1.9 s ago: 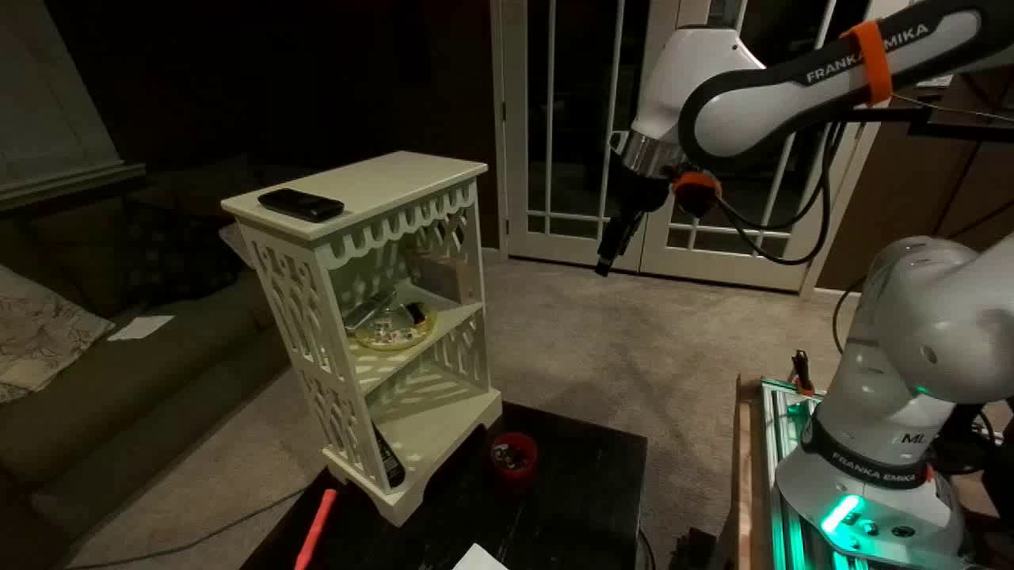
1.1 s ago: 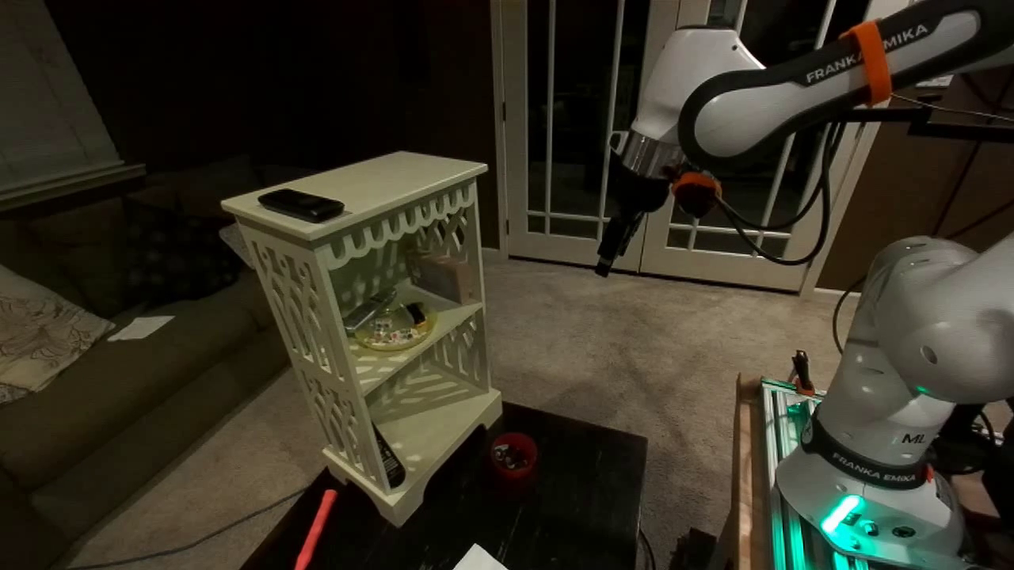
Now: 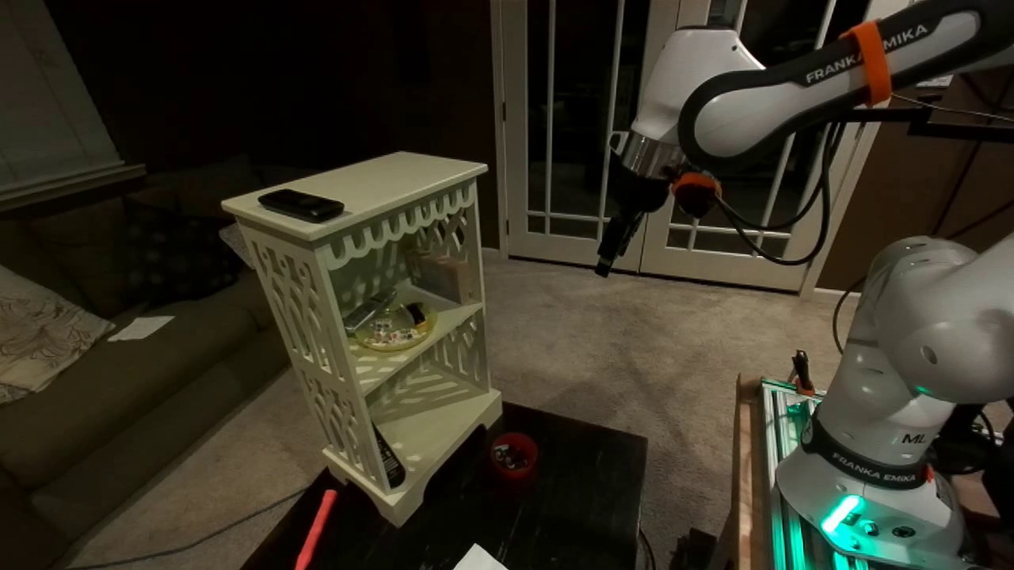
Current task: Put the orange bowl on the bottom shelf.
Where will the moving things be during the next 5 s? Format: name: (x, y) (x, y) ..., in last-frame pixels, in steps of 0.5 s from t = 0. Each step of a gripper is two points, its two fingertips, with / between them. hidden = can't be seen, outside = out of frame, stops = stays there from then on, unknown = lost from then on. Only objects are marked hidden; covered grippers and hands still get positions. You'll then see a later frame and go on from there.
gripper: (617, 253)/(601, 272) (610, 271)/(594, 293) (590, 325)/(575, 350) (574, 369)/(560, 397) (547, 388)/(534, 417) (522, 381)/(512, 409) (521, 379)/(513, 408) (520, 383)/(513, 411) (521, 398)/(519, 424) (522, 405)/(523, 429) (521, 406)/(522, 430)

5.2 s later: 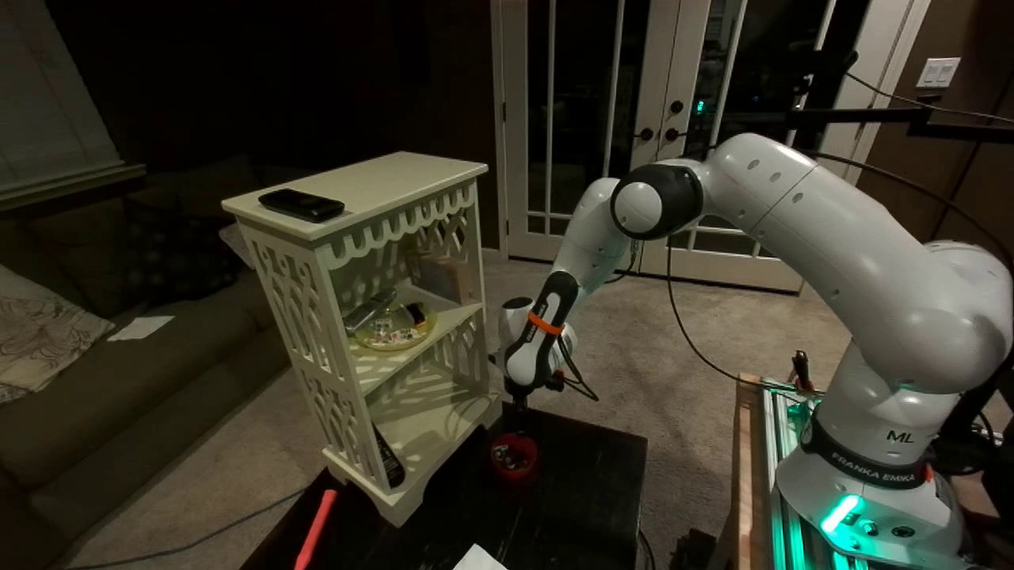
orange bowl: (513, 458) (513, 458) (513, 458) (513, 458) (515, 457) (519, 453) (522, 449) (518, 447) (513, 446) (507, 438) (502, 426)
gripper: (522, 411)/(522, 434) (514, 415)/(514, 439) (512, 411)/(510, 435) (515, 419)/(514, 439) (520, 428)/(520, 442) (523, 437)/(523, 439) (527, 435)/(527, 436) (525, 434)/(525, 435) (523, 436)/(523, 436) (512, 425)/(511, 426) (509, 408)/(508, 409)

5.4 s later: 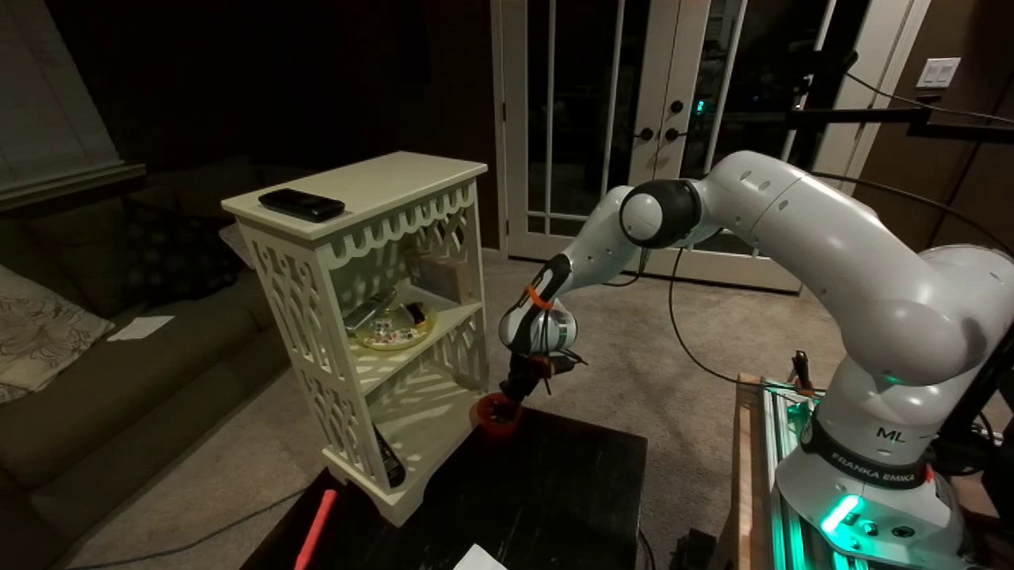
orange bowl: (497, 416) (494, 418) (491, 420) (481, 421) (466, 420) (453, 417) (446, 415) (442, 415) stops
gripper: (517, 408)/(516, 409) (520, 410)/(519, 410) (516, 418)/(515, 418) (501, 419)/(500, 419) (490, 427)/(488, 427) (474, 417)/(473, 417) (468, 419)/(467, 419) (466, 420)/(457, 418) (474, 420)/(449, 413) (488, 403)/(457, 399) (519, 392)/(490, 398)

